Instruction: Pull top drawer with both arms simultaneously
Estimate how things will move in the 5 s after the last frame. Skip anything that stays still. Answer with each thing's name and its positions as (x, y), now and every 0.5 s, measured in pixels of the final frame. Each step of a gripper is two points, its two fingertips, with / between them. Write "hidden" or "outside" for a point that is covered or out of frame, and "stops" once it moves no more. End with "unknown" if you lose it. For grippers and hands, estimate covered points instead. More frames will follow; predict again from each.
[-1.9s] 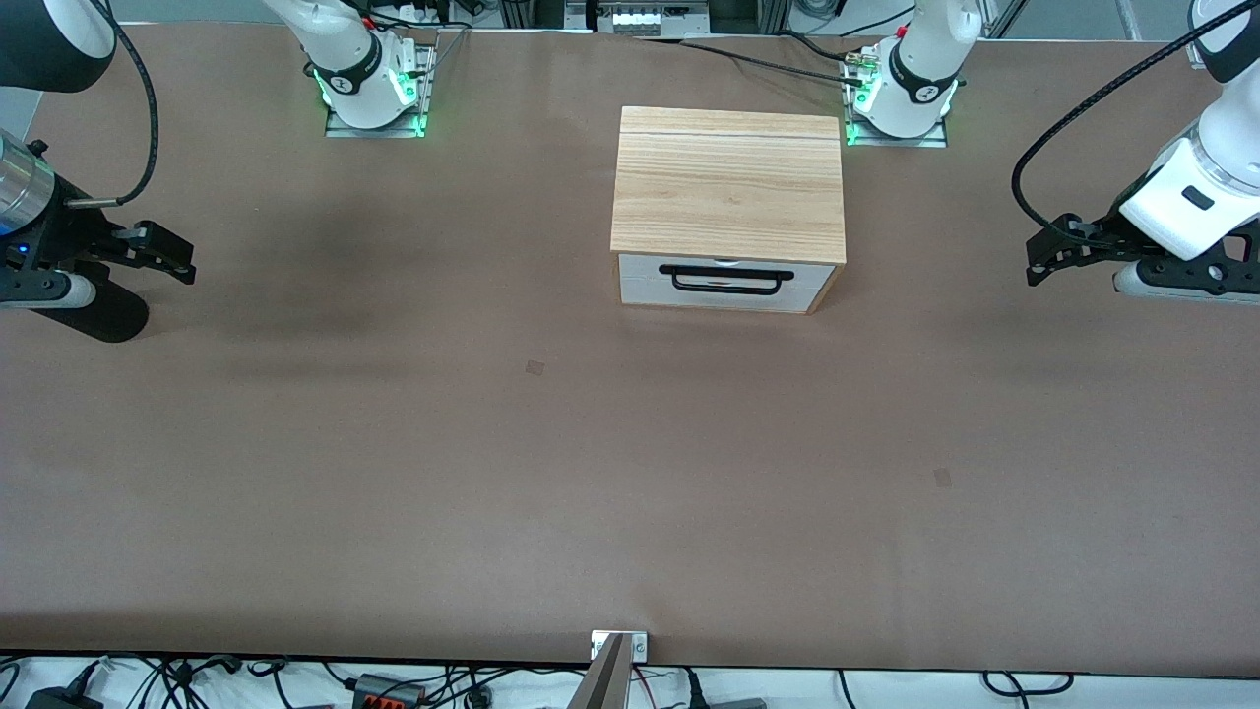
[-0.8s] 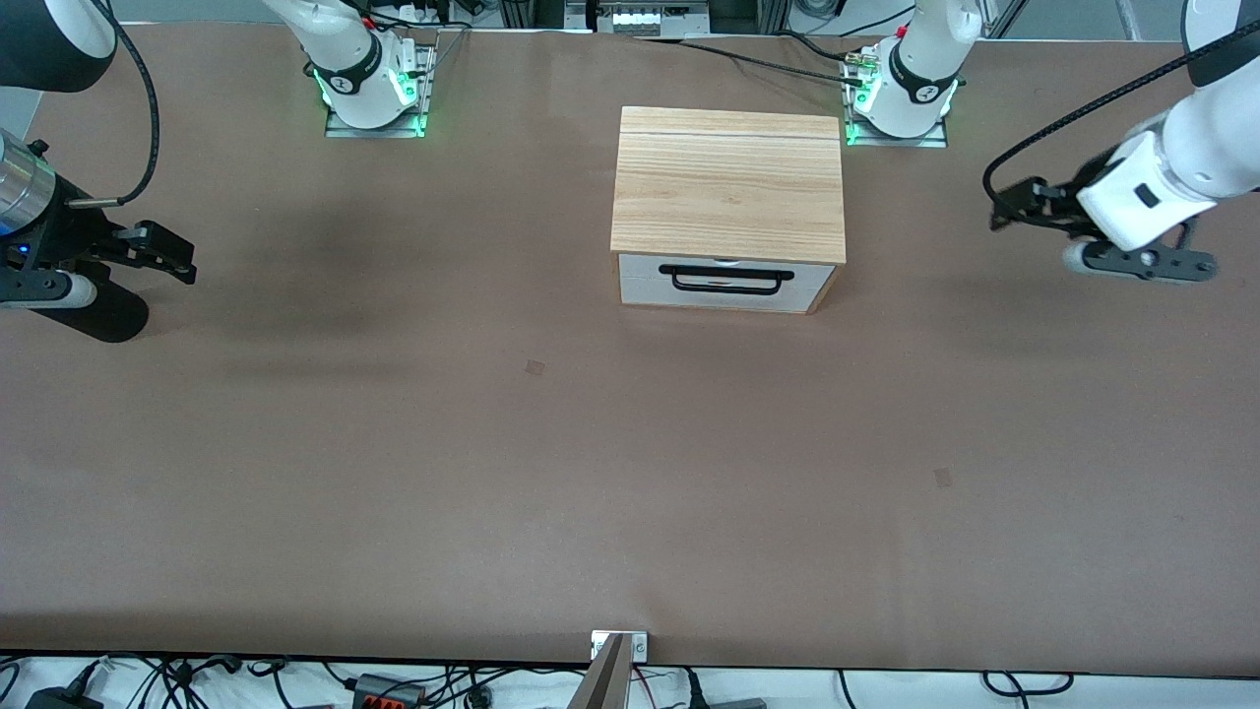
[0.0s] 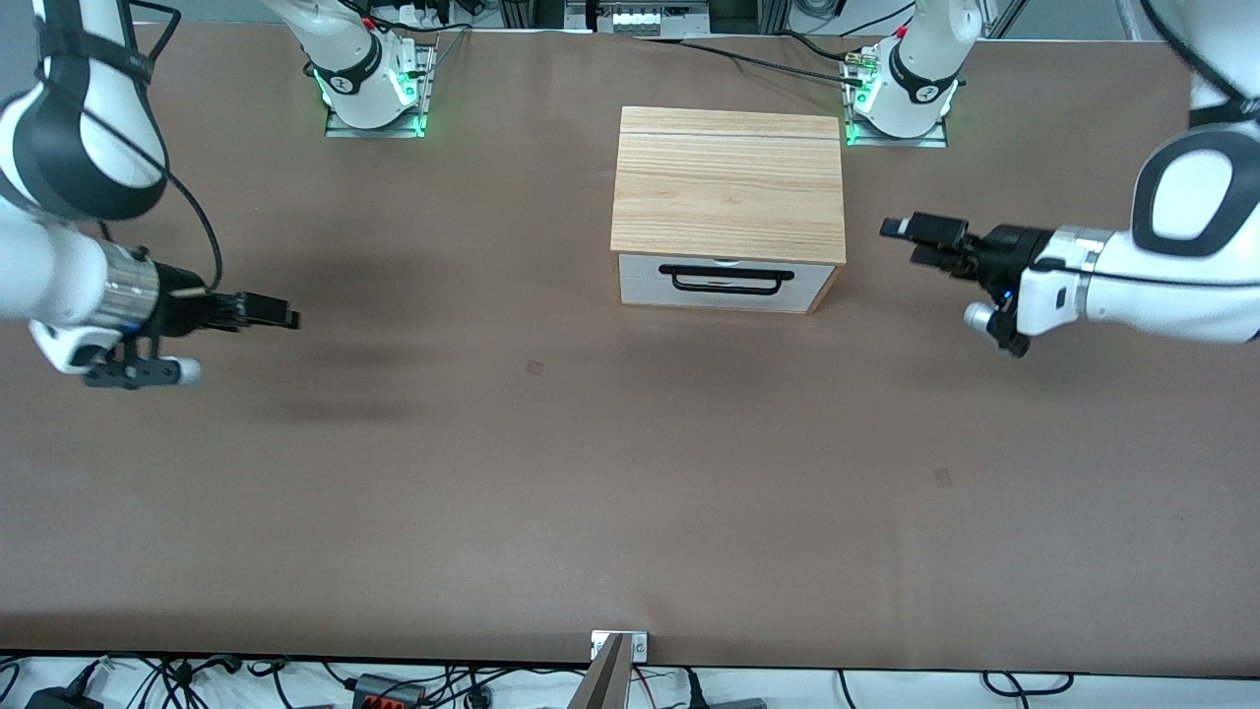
robot's left gripper: (883, 225)/(912, 251) (843, 292)/(845, 316) (795, 315)/(793, 337) (766, 302)/(759, 324) (754, 282)/(745, 302) (766, 289)/(757, 304) (761, 284)/(754, 294) stops
robot's right gripper: (236, 324)/(292, 321) (380, 347)/(419, 346) (462, 375)/(492, 371) (543, 369)/(572, 358) (586, 345)/(602, 321) (638, 336)/(654, 307) (667, 323)/(671, 291) (675, 315)/(677, 282) (690, 305)/(691, 284) (696, 293)/(697, 279) (695, 287)/(696, 278)

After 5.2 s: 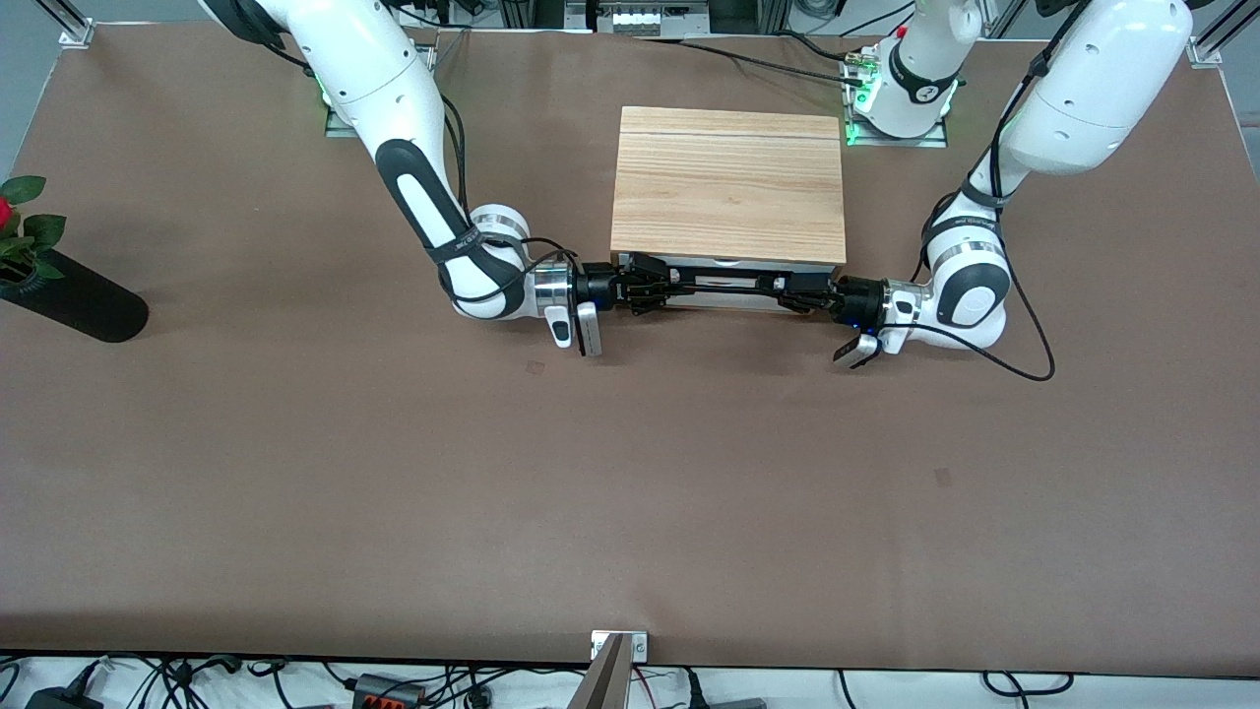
white drawer front with black handle: (724, 278) (724, 280) (723, 291) (722, 309) (724, 320) (724, 323) stops
small wooden cabinet: (728, 209) (728, 209) (727, 212) (728, 217) (730, 228) stops
robot's left gripper: (756, 283)/(753, 286) (754, 286)/(752, 289) (753, 302)/(751, 306) (754, 327)/(752, 330) (754, 343)/(752, 346) (755, 344)/(753, 347) (756, 345)/(754, 348) (757, 346)/(755, 349) (757, 347)/(755, 350) (757, 352)/(755, 355) (787, 372)/(780, 379)
robot's right gripper: (695, 286)/(696, 278) (694, 287)/(694, 280) (691, 303)/(692, 297) (692, 328)/(693, 321) (691, 341)/(692, 335) (692, 343)/(693, 337) stops

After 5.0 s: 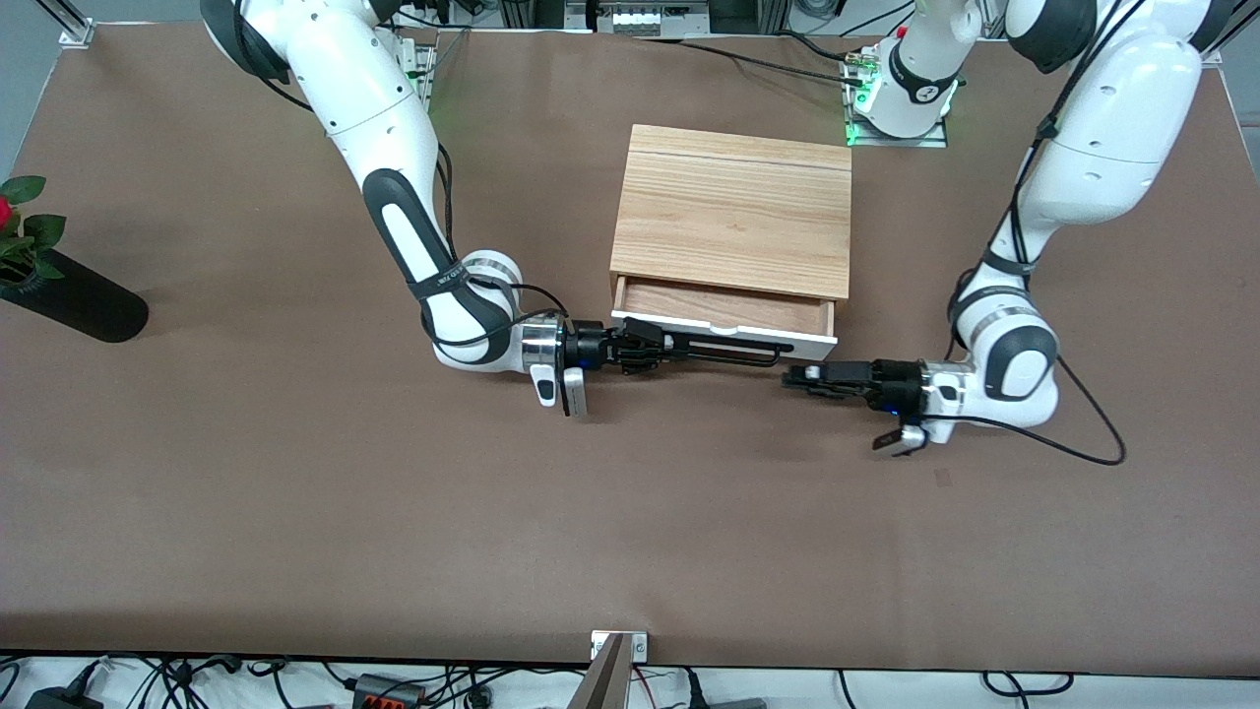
robot's left gripper: (789, 373)/(782, 380) (811, 374)/(795, 389) (838, 383)/(839, 398) (873, 361)/(905, 377) (918, 324)/(982, 336) (1017, 297)/(1097, 298) (1021, 266)/(1098, 267) (1012, 268)/(1088, 270) stops
robot's right gripper: (689, 352)/(690, 346) (678, 363)/(682, 339) (644, 393)/(649, 369) (587, 441)/(605, 432) (469, 467)/(489, 484) (313, 448)/(333, 481) (197, 412)/(229, 446) (162, 349)/(223, 371) (163, 286)/(233, 300) (147, 269)/(220, 284) (121, 276)/(200, 266)

